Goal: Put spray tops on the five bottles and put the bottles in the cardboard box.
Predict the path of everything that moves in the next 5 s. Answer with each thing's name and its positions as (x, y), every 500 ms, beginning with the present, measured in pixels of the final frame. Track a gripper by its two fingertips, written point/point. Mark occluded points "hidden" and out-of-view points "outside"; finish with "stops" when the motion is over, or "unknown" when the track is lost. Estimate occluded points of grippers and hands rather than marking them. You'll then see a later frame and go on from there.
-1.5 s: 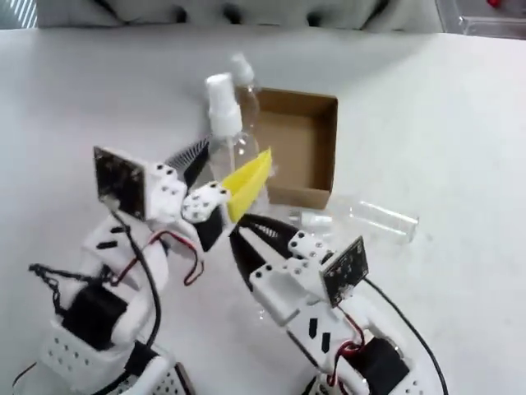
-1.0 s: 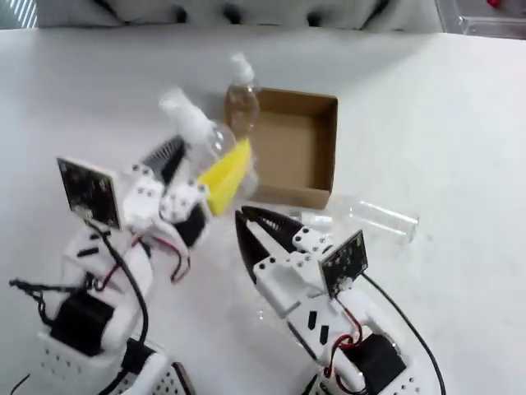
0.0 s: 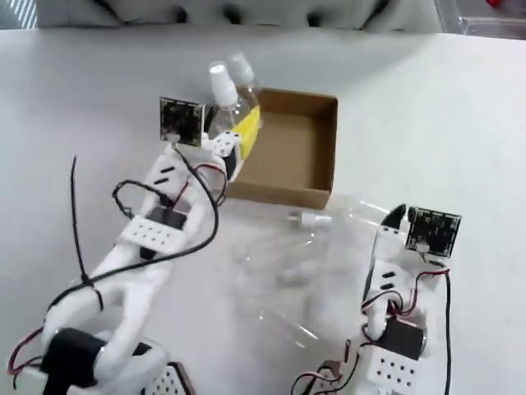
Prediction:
clear bottle with white spray top: (229, 114) (233, 115) (236, 116) stops
left gripper: (214, 104)/(259, 106) (218, 105)/(260, 107) (221, 106)/(261, 108) (225, 107)/(261, 109) (225, 108)/(265, 109) (224, 109)/(270, 114) (221, 111)/(275, 121) (218, 113)/(279, 128) (211, 122)/(276, 139) (201, 136)/(267, 154) (191, 150)/(259, 168)

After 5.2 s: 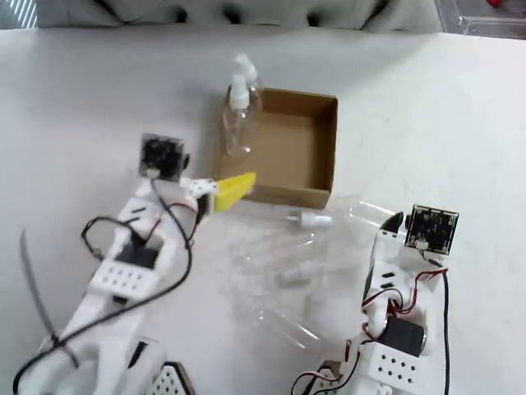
left gripper: (187, 156)/(256, 174) (161, 196)/(230, 206) (146, 226)/(200, 230) (150, 242)/(164, 244) (141, 251)/(155, 254) (139, 254)/(153, 258) (182, 249)/(194, 259) (239, 237)/(252, 259) (283, 228)/(299, 258) (282, 226)/(296, 256) (267, 230)/(281, 260)
right gripper: (401, 212)/(408, 215) (407, 214)/(414, 217) (415, 210)/(422, 213) (426, 195)/(435, 198) (403, 224)/(410, 225) (405, 240)/(411, 243) stops

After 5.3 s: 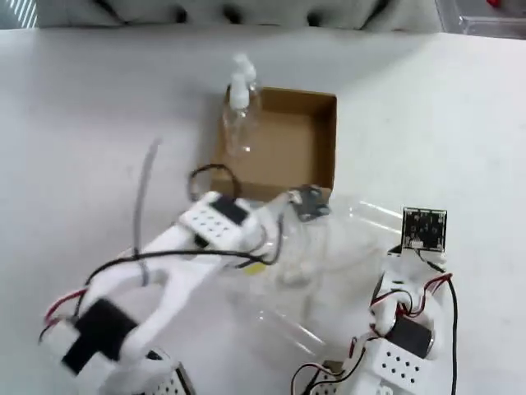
clear plastic bottle: (251, 249) (154, 239) (132, 245) (111, 251) (110, 251) (109, 250) (109, 250) (109, 250) (111, 249) (112, 248) (146, 202)
left gripper: (245, 236)/(261, 268) (143, 236)/(174, 258) (122, 244)/(157, 259) (102, 251)/(140, 260) (101, 250)/(140, 260) (100, 249)/(139, 258) (100, 249)/(139, 258) (100, 249)/(139, 258) (102, 247)/(141, 256) (104, 246)/(142, 255) (131, 190)/(177, 197)
right gripper: (403, 244)/(409, 246) (403, 244)/(409, 246) (367, 244)/(374, 240) (330, 245)/(339, 234) (300, 276)/(299, 257) (298, 290)/(294, 268) (300, 284)/(295, 264) (302, 274)/(299, 261) (334, 261)/(339, 251) (366, 248)/(379, 242) (381, 249)/(395, 245)

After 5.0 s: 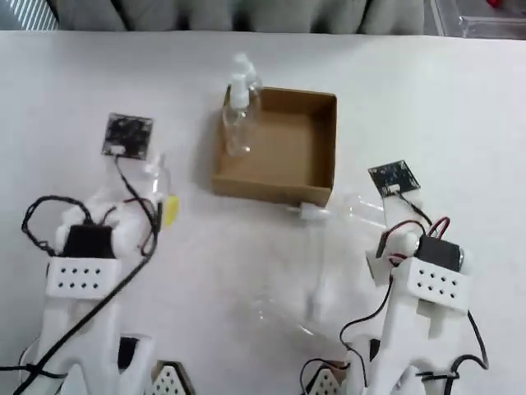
clear plastic bottle: (146, 202) (187, 198) (198, 204) (209, 209) (220, 214) stops
white spray top with tube: hidden hidden hidden hidden (259, 84) (257, 86) (257, 88) (253, 88) (241, 106) (235, 131) (233, 149)
left gripper: (131, 190)/(177, 197) (167, 184)/(215, 193) (179, 184)/(229, 194) (192, 185)/(242, 196) (204, 186)/(256, 197) stops
right gripper: (381, 249)/(395, 245) (383, 253)/(398, 250) (335, 188)/(360, 185) (287, 123)/(323, 120) (238, 58)/(285, 55) (236, 60)/(279, 58) (238, 64)/(277, 63) (233, 64)/(274, 60) (221, 86)/(258, 81) (230, 105)/(259, 100) (258, 102)/(279, 98)

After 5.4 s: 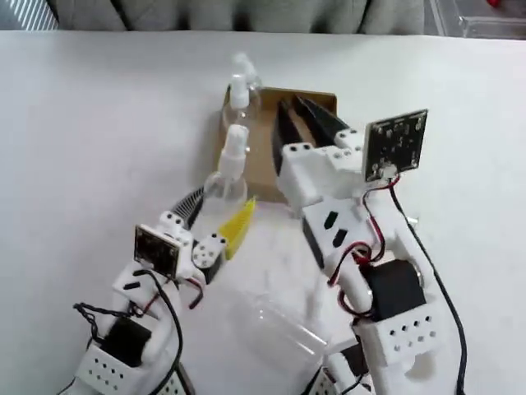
clear plastic bottle: (220, 214) (203, 211) (172, 215) (170, 240) (170, 239) (168, 208) (168, 218) (171, 241) (176, 262) stops
white spray top with tube: (232, 163) (205, 156) (169, 165) (172, 191) (176, 189) (165, 151) (166, 162) (174, 190) (185, 215) (187, 213) (189, 210)
left gripper: (204, 186)/(256, 197) (189, 185)/(233, 192) (157, 202)/(197, 204) (155, 231)/(192, 233) (157, 228)/(194, 230) (152, 186)/(194, 188) (152, 199)/(194, 202) (156, 226)/(196, 230) (163, 245)/(202, 253) (165, 242)/(204, 253) (166, 240)/(206, 252)
right gripper: (281, 100)/(295, 96) (295, 185)/(313, 181) (344, 238)/(360, 233) (366, 260)/(380, 256) stops

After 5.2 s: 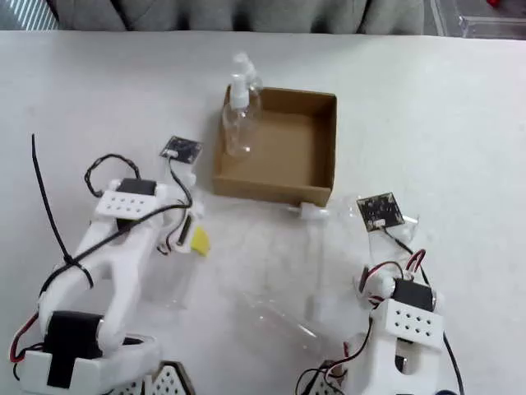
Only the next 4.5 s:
clear plastic bottle: (177, 265) (173, 261) (169, 256) (165, 252) (165, 246) (161, 238) (159, 239) (176, 238) (192, 237) (202, 236)
white spray top with tube: (190, 209) (185, 203) (181, 197) (176, 191) (175, 186) (169, 178) (163, 174) (157, 169) (151, 164) (147, 161)
left gripper: (167, 239)/(206, 252) (164, 234)/(202, 245) (160, 229)/(199, 238) (157, 225)/(195, 231) (156, 220)/(194, 226) (152, 213)/(190, 218) (144, 212)/(182, 218) (130, 209)/(165, 213) (115, 205)/(148, 209) (109, 200)/(143, 202)

